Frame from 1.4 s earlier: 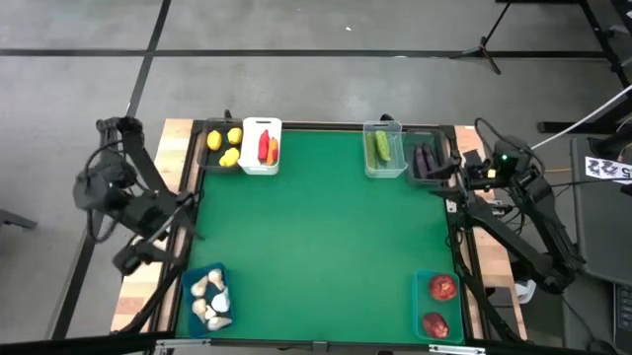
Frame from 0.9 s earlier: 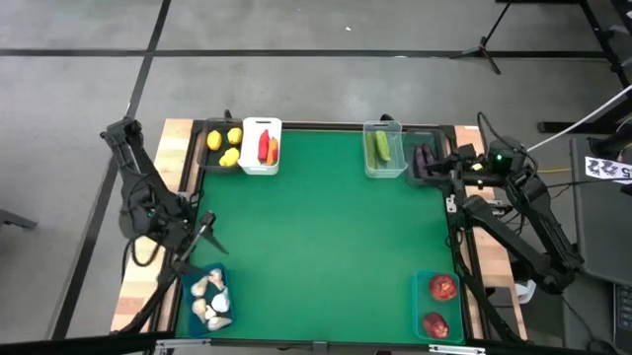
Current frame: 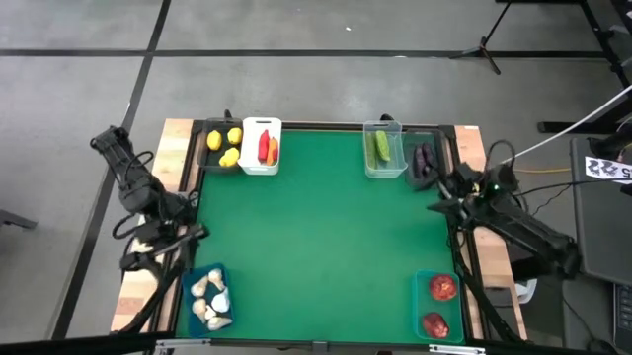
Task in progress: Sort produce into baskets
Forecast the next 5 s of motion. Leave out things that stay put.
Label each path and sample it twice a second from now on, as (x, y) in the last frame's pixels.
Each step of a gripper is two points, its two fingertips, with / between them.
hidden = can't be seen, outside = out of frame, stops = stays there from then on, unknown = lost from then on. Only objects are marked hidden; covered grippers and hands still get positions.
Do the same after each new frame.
robot's left gripper: (188, 280)/(164, 291) (214, 248)/(196, 264) (226, 248)/(211, 264) (227, 238)/(214, 256) (234, 237)/(221, 254) (238, 241)/(225, 256) stops
robot's right gripper: (426, 204)/(415, 188) (421, 228)/(407, 213) (407, 233)/(397, 218) (405, 232)/(396, 216) (401, 226)/(393, 211) stops

